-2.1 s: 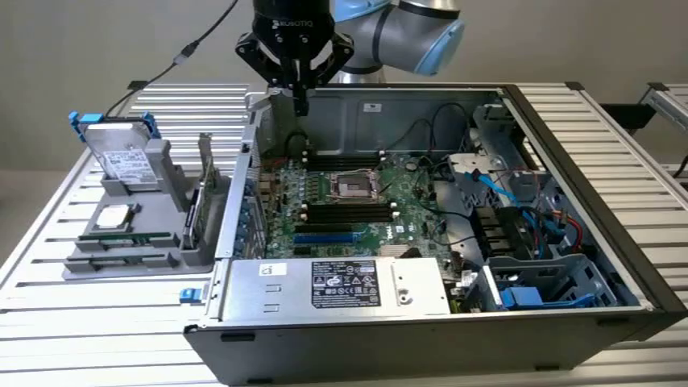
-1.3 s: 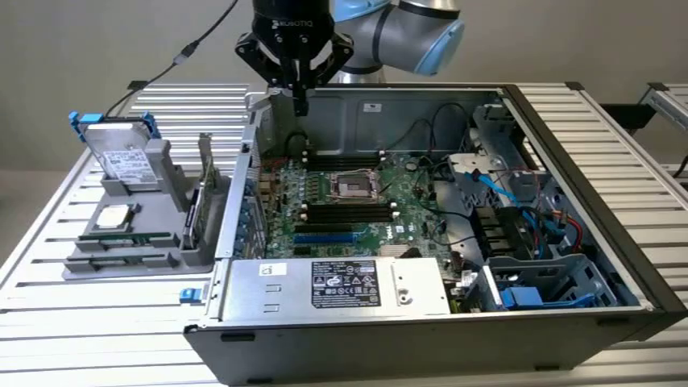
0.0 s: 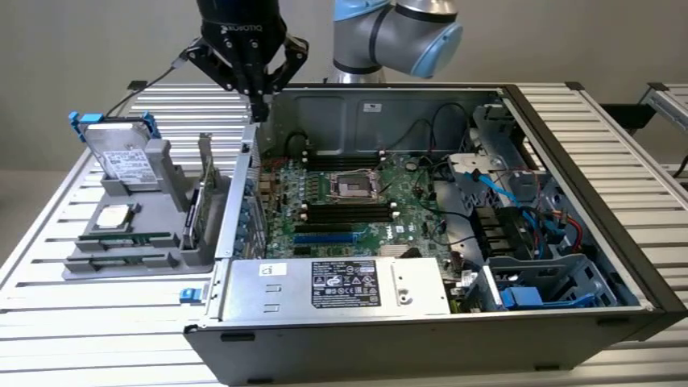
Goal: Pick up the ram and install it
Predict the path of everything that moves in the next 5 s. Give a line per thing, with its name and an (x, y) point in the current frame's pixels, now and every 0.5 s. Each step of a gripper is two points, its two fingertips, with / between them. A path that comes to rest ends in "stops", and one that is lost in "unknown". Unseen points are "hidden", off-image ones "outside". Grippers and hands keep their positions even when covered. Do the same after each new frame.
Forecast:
gripper: (260, 116)/(260, 116) (241, 118)/(241, 118) (223, 120)/(223, 120) (203, 123)/(203, 123) (183, 126)/(183, 126) (163, 129)/(162, 129) (142, 133)/(142, 133) (124, 139)/(124, 139) (112, 147)/(111, 147) (101, 155)/(101, 155) (89, 161)/(89, 161)

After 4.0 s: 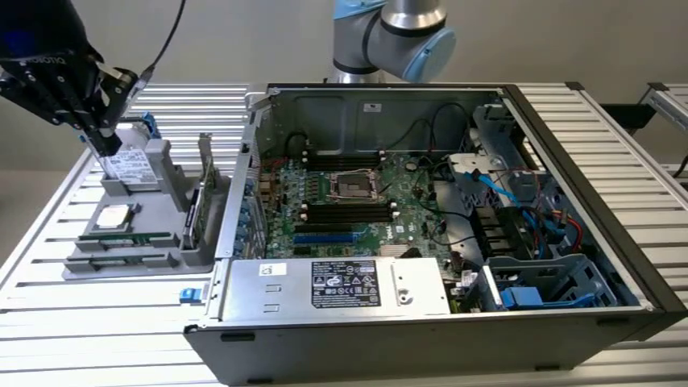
gripper: (112, 147)/(111, 147) (101, 155)/(101, 155) (89, 161)/(89, 161) (78, 166)/(77, 166) (76, 168)/(76, 168) (76, 168)/(76, 168) (76, 168)/(76, 168) (76, 169)/(76, 169) (77, 170)/(77, 170) stops

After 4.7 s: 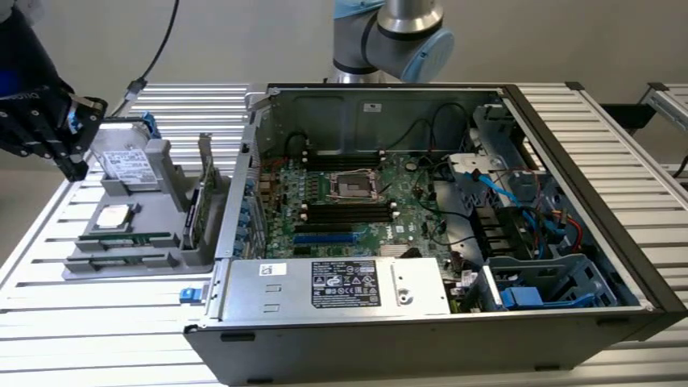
gripper: (77, 173)/(77, 173) (78, 175)/(78, 175) (78, 177)/(78, 177) (79, 179)/(79, 179) (80, 182)/(79, 182) (80, 184)/(80, 184) (81, 186)/(81, 186) (82, 189)/(82, 189) (84, 192)/(83, 193) (85, 196)/(85, 196) (87, 200)/(87, 200)

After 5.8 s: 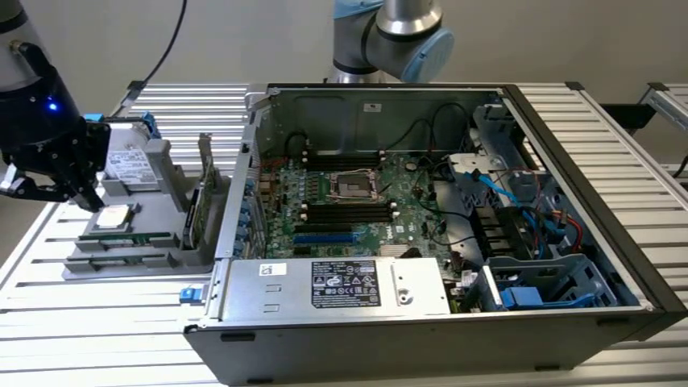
gripper: (91, 205)/(90, 205) (92, 209)/(92, 209) (94, 212)/(94, 212) (96, 214)/(96, 214) (99, 215)/(98, 215) (100, 214)/(100, 214) (100, 214)/(100, 214) (103, 208)/(98, 220) (106, 210)/(100, 227) (108, 216)/(102, 233) (110, 222)/(104, 239)

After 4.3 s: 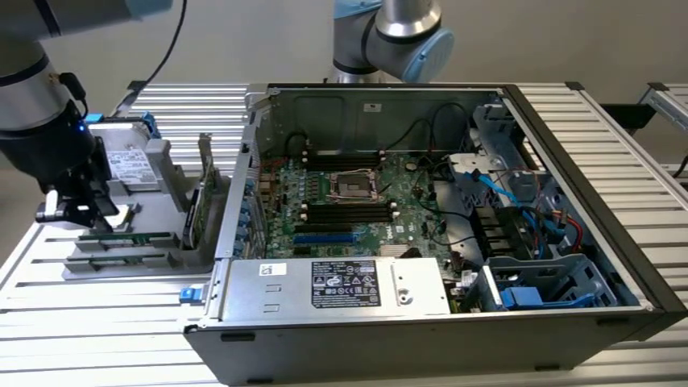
gripper: (107, 214)/(101, 230) (109, 220)/(103, 237) (112, 225)/(106, 241) (114, 229)/(109, 245) (117, 233)/(112, 249) (120, 236)/(115, 253) (122, 241)/(117, 257) (123, 245)/(119, 261) (127, 249)/(122, 265) stops

